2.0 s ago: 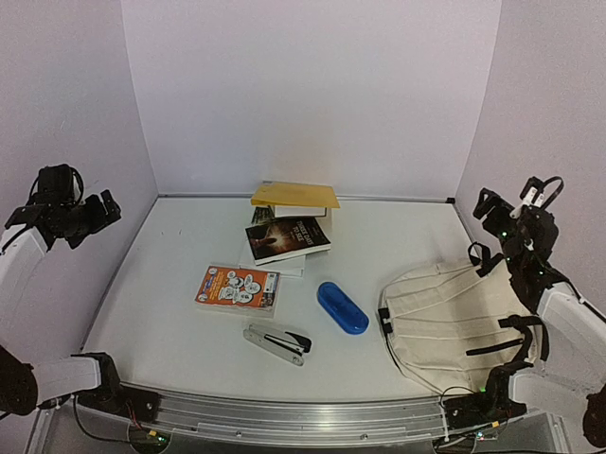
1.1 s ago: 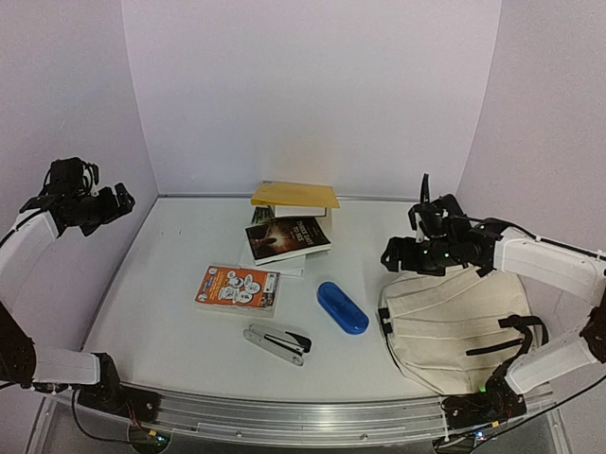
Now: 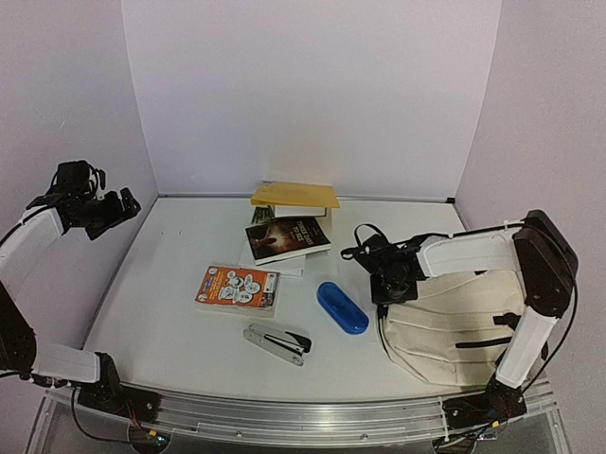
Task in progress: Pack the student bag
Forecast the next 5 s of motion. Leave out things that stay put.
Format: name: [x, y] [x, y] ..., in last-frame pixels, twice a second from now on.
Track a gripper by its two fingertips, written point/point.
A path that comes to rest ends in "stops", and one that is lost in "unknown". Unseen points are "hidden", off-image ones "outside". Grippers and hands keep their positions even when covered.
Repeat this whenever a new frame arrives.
cream backpack: [453, 319] [427, 294] [382, 263] [342, 237] [359, 255] [376, 272] [391, 288] [391, 288] [385, 283] [392, 271] [380, 262]
blue pencil case: [343, 307] [342, 307] [341, 327] [340, 345] [340, 349] [339, 352] stops
yellow folder: [295, 195] [295, 195] [283, 199] [270, 203] [254, 207] [238, 212] [224, 217] stops
robot's left gripper: [110, 223]/[139, 207] [111, 224]/[140, 208] [112, 224]/[141, 208] [113, 224]/[141, 207] [114, 225]/[142, 208] [114, 225]/[142, 208] [119, 224]/[146, 208] [123, 223]/[149, 207] [125, 225]/[151, 210] stops
robot's right gripper: [389, 295]/[392, 294] [374, 247]/[376, 247] [368, 141]/[370, 142] [379, 183]/[381, 185] [409, 207]/[421, 215] [451, 193]/[488, 210] [425, 223]/[456, 236] [390, 277]/[414, 284] [393, 286]/[397, 287] [401, 253]/[401, 253] [382, 225]/[382, 225]

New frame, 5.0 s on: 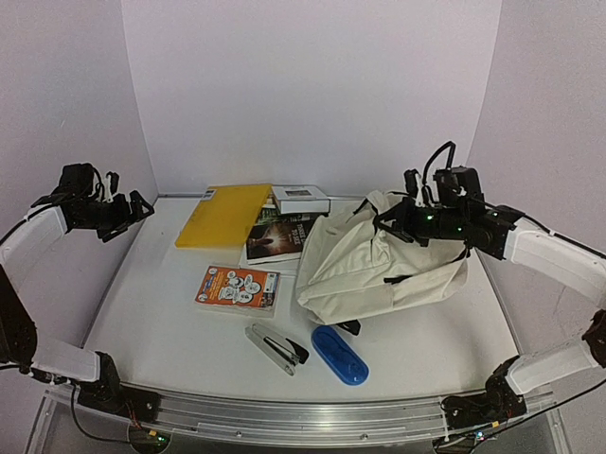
cream backpack: [379, 261] [352, 260] [341, 285] stops
yellow folder: [224, 217] [221, 217] [205, 222] [197, 223] [189, 224] stops
dark paperback book: [283, 241] [257, 245] [227, 239] [221, 239] [216, 239] stops
robot's left gripper: [127, 226]/[153, 211] [129, 227]/[154, 211] [198, 239]/[224, 226] [257, 240]/[283, 227] [269, 233]/[294, 225] [285, 235]/[290, 235] [286, 235]/[287, 235] stops
robot's right gripper: [376, 222]/[376, 222] [351, 211]/[351, 211] [347, 257]/[362, 259] [351, 211]/[371, 218] [325, 229]/[338, 241] [327, 242]/[336, 254] [328, 250]/[334, 259] [329, 254]/[329, 254] [342, 253]/[342, 253] [354, 269]/[355, 269] [334, 244]/[341, 255]

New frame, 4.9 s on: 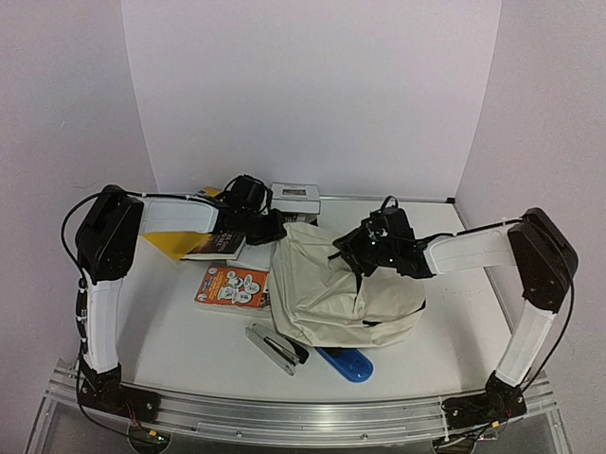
robot's right gripper: [336, 243]/[343, 255] [328, 255]/[333, 265] [329, 255]/[332, 262] [330, 257]/[330, 258] [349, 271]/[349, 271] [361, 268]/[361, 268] [363, 275]/[364, 277] [329, 249]/[338, 259] [327, 255]/[332, 264] [325, 250]/[329, 258] [323, 248]/[325, 258]

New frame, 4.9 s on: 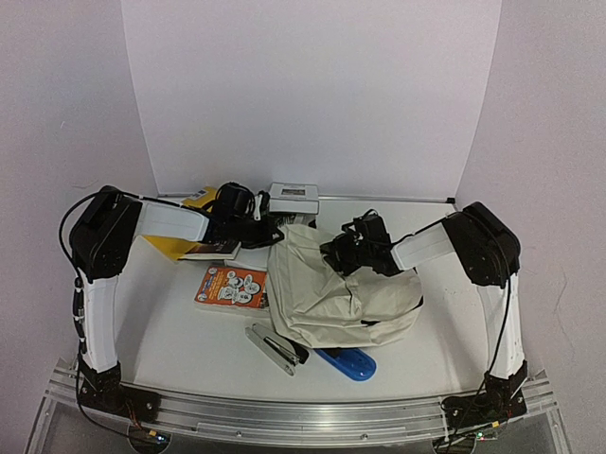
cream backpack: [339, 288] [338, 287] [337, 287] [336, 287] [334, 287] [333, 287] [334, 288] [335, 290] [336, 294] [337, 298] [340, 304]
blue pencil case: [343, 357] [343, 357] [344, 357] [345, 357] [344, 357] [341, 359] [340, 361] [340, 363] [341, 367] [342, 370] [349, 376]
robot's left gripper: [282, 238]/[283, 238] [282, 237]/[282, 237] [278, 237]/[279, 237] [273, 238]/[273, 238] [272, 238]/[272, 238] [271, 238]/[272, 238] [269, 239]/[274, 237] [281, 222]/[304, 225] [316, 242]/[333, 248] [329, 249]/[342, 255] [337, 256]/[339, 257]
robot's right gripper: [322, 248]/[326, 258] [322, 251]/[322, 257] [322, 253]/[322, 253] [337, 257]/[337, 257] [347, 272]/[347, 272] [344, 271]/[344, 271] [343, 283]/[343, 283] [338, 277]/[338, 277] [340, 274]/[340, 274] [338, 277]/[338, 277] [337, 281]/[337, 281]

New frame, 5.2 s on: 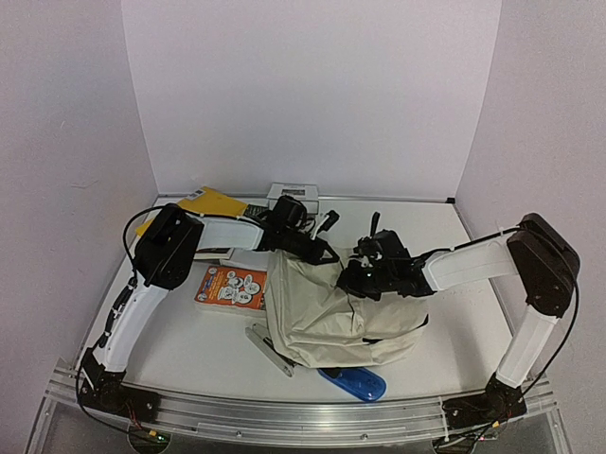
cream backpack: [341, 305] [344, 308] [339, 301] [332, 294] [330, 291] [326, 287] [329, 287] [333, 288] [337, 291] [337, 290] [328, 281]
blue pencil case: [351, 378] [358, 380] [364, 379] stops
robot's left gripper: [337, 260]/[337, 261] [336, 260]/[336, 260] [327, 251]/[328, 251] [320, 244]/[320, 244] [318, 238]/[318, 238] [301, 229]/[313, 229] [266, 226]/[290, 217] [250, 268]/[278, 258] [266, 278]/[282, 271] [275, 265]/[276, 265] [262, 244]/[263, 244]
robot's right gripper: [339, 284]/[339, 284] [351, 301]/[351, 301] [353, 305]/[353, 305] [361, 324]/[361, 324] [351, 345]/[352, 345] [345, 320]/[361, 323] [344, 264]/[372, 261] [340, 268]/[362, 261] [350, 267]/[357, 266] [353, 263]/[354, 263] [357, 267]/[357, 267]

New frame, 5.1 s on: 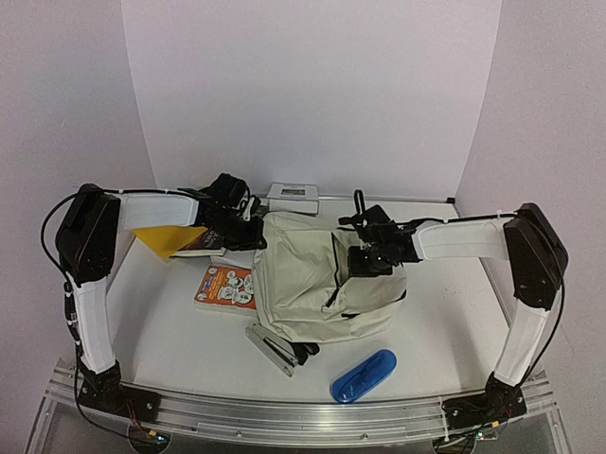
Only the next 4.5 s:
robot's left gripper: [263, 246]/[264, 246] [266, 245]/[266, 245] [260, 244]/[266, 243] [273, 235]/[300, 235] [297, 263]/[321, 266] [306, 273]/[325, 287] [310, 282]/[313, 285] [302, 276]/[302, 277] [291, 262]/[291, 262] [288, 262]/[293, 264]
robot's right gripper: [357, 268]/[357, 268] [338, 261]/[356, 263] [347, 273]/[347, 273] [337, 265]/[337, 265] [339, 261]/[339, 261] [342, 262]/[342, 262] [343, 262]/[343, 262] [355, 268]/[355, 268] [361, 272]/[362, 272] [362, 256]/[371, 260]

